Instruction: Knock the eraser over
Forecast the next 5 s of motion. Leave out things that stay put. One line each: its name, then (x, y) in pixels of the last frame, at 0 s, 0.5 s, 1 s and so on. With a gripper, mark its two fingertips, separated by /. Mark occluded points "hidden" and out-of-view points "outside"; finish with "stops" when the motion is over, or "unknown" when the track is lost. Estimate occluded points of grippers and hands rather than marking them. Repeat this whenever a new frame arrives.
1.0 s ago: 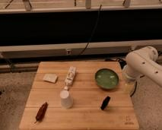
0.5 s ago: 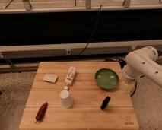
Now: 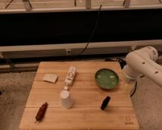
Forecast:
robot's right gripper: (124, 94)/(119, 76) (124, 94)/(119, 76) (122, 97)/(117, 79) (121, 98)/(115, 81) (119, 99)/(113, 82) (121, 99)/(114, 82) (118, 100)/(111, 83) (117, 100)/(110, 85) (116, 99)/(111, 88) (115, 99)/(110, 89) (112, 99)/(111, 95)

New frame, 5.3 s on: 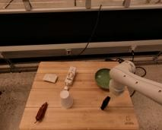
black eraser: (106, 103) (105, 103) (104, 103) (104, 103) (103, 104) (103, 104) (104, 104) (104, 104) (101, 103) (98, 102) (94, 100)
robot's right gripper: (112, 98)/(111, 96) (110, 99)/(110, 98) (109, 99)/(108, 98) (108, 99)/(107, 99) (108, 101)/(107, 100) (108, 101)/(107, 100) (109, 101)/(108, 100) (108, 101)/(108, 100) (108, 101)/(107, 101) (107, 102)/(106, 101) (106, 102)/(105, 101)

